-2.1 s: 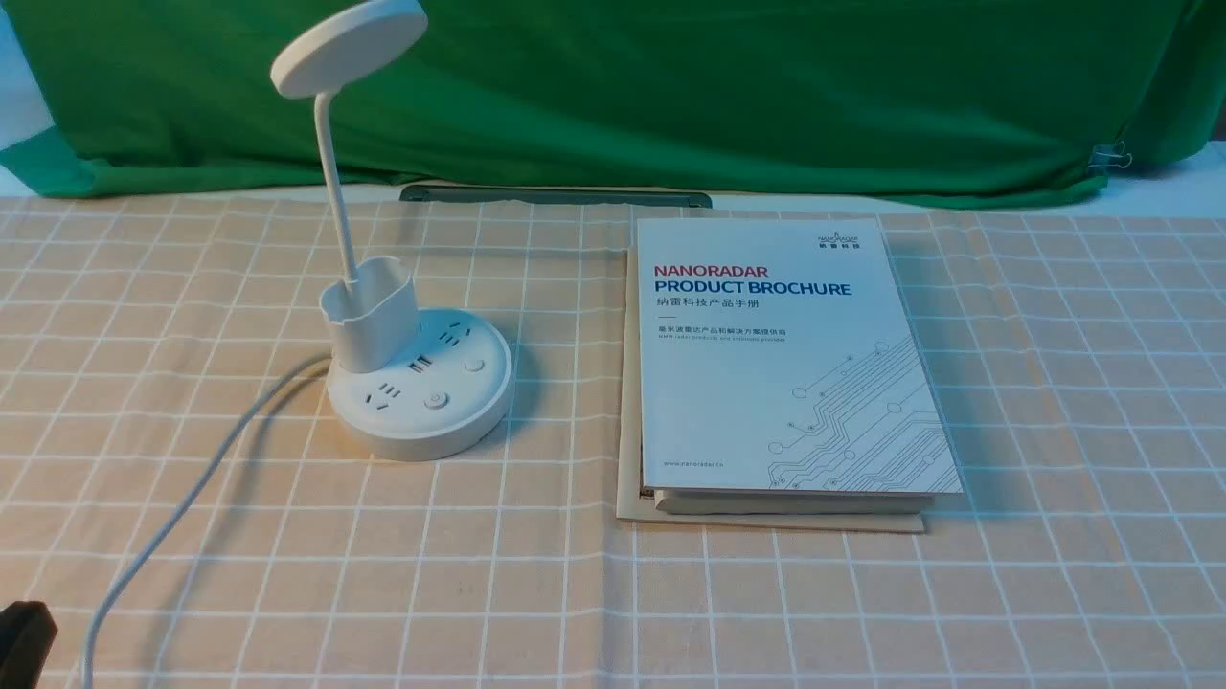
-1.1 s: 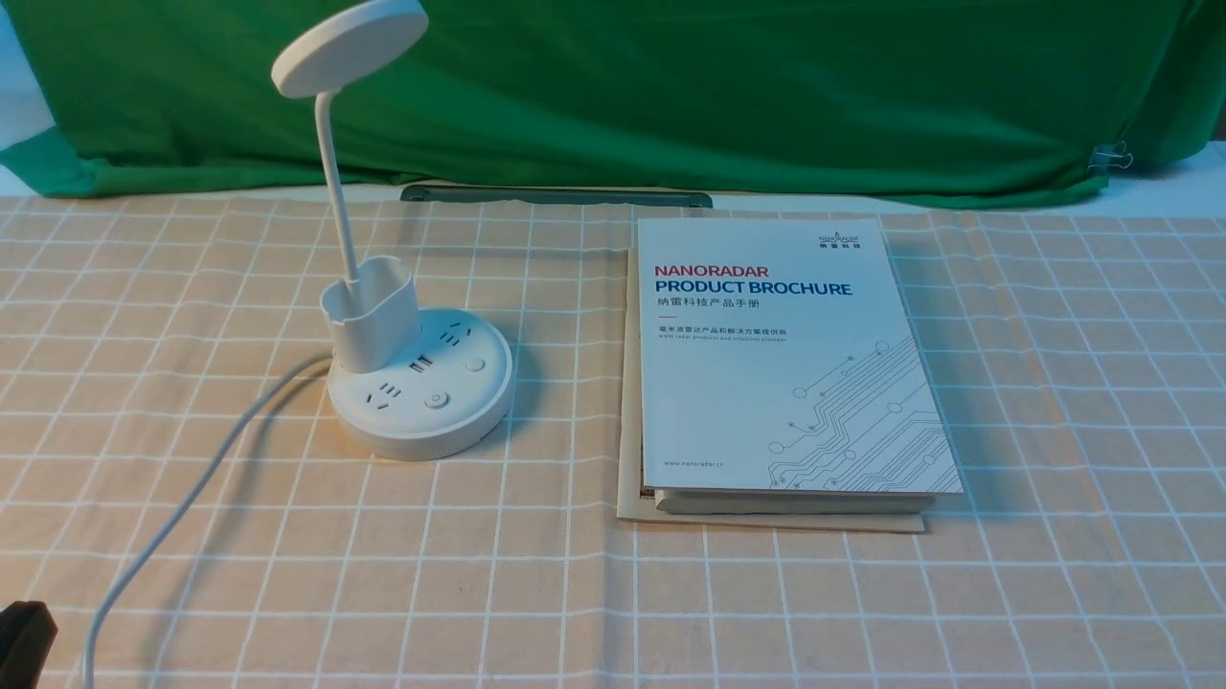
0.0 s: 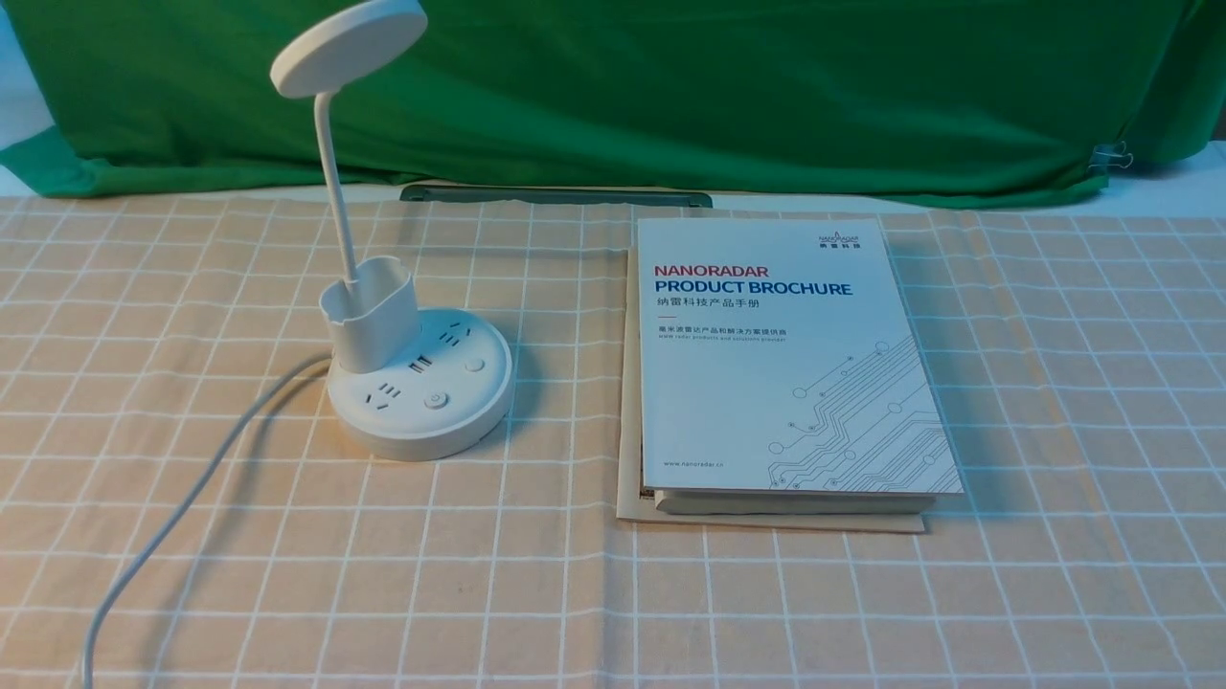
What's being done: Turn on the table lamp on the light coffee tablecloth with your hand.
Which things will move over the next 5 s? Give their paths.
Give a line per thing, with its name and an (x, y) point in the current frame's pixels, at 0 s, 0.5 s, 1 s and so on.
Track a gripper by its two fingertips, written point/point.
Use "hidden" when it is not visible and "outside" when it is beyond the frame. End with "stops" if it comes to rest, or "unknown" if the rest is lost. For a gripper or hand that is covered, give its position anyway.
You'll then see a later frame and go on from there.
robot's left gripper: outside outside (400, 538)/(400, 538) (476, 426)/(477, 426) (487, 340)/(487, 340) (498, 351)/(498, 351) (498, 371)/(498, 371) stops

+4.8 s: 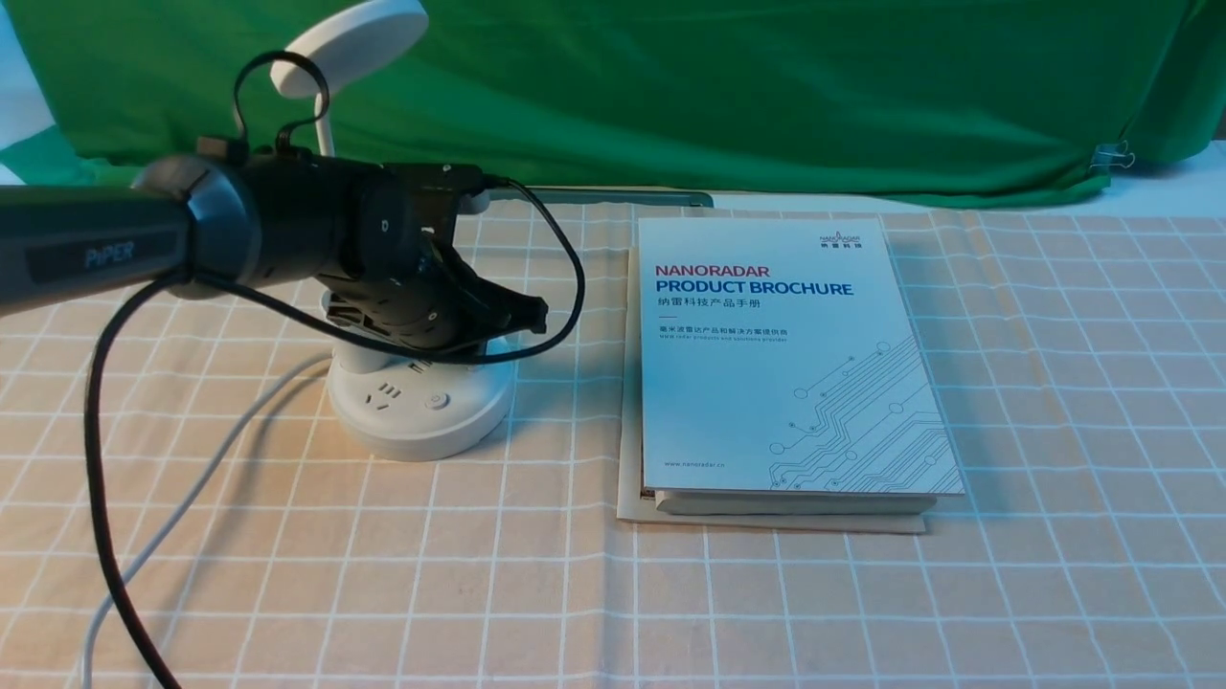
robot's left gripper: (505, 357)/(505, 357) (498, 366)/(498, 366) (493, 361)/(493, 361) (495, 382)/(495, 382) (499, 386)/(499, 386) (503, 365)/(503, 365) (505, 373)/(505, 373) (500, 352)/(500, 352) (498, 381)/(498, 381) (503, 394)/(503, 394) (524, 430)/(524, 430)

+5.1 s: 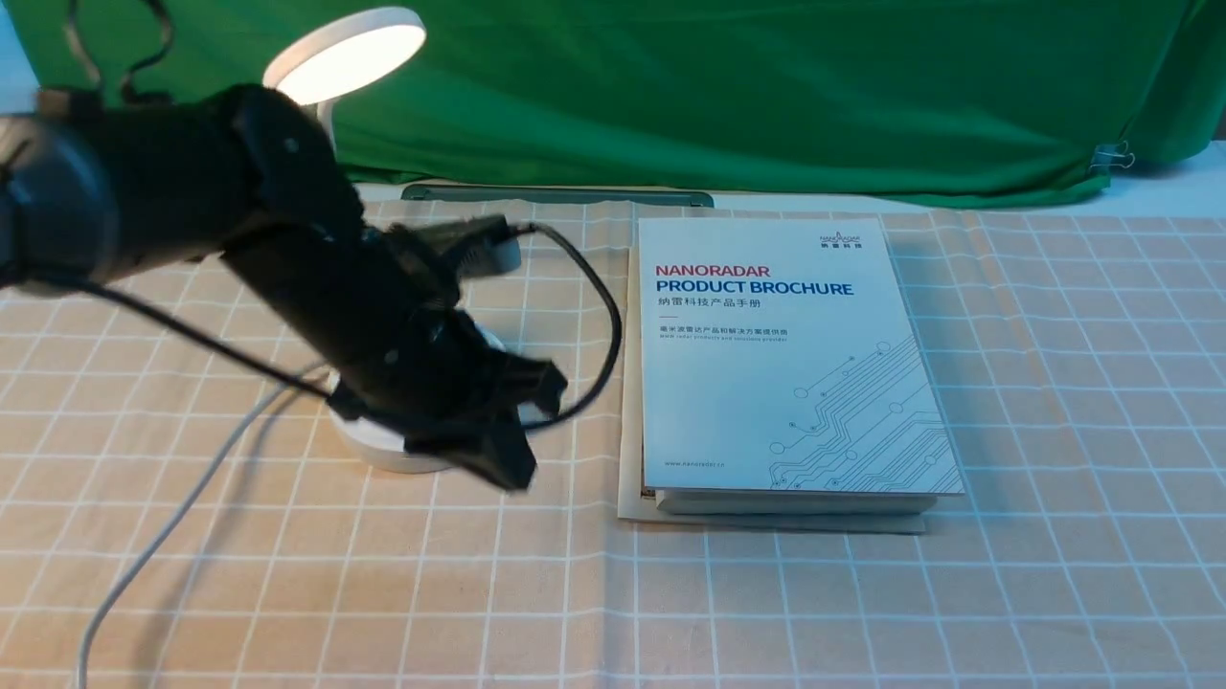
robot's left gripper: (536, 492)/(536, 492) (509, 452)/(509, 453) (147, 424)/(148, 424) (77, 537)/(78, 537) outside (37, 622)/(40, 622) stops

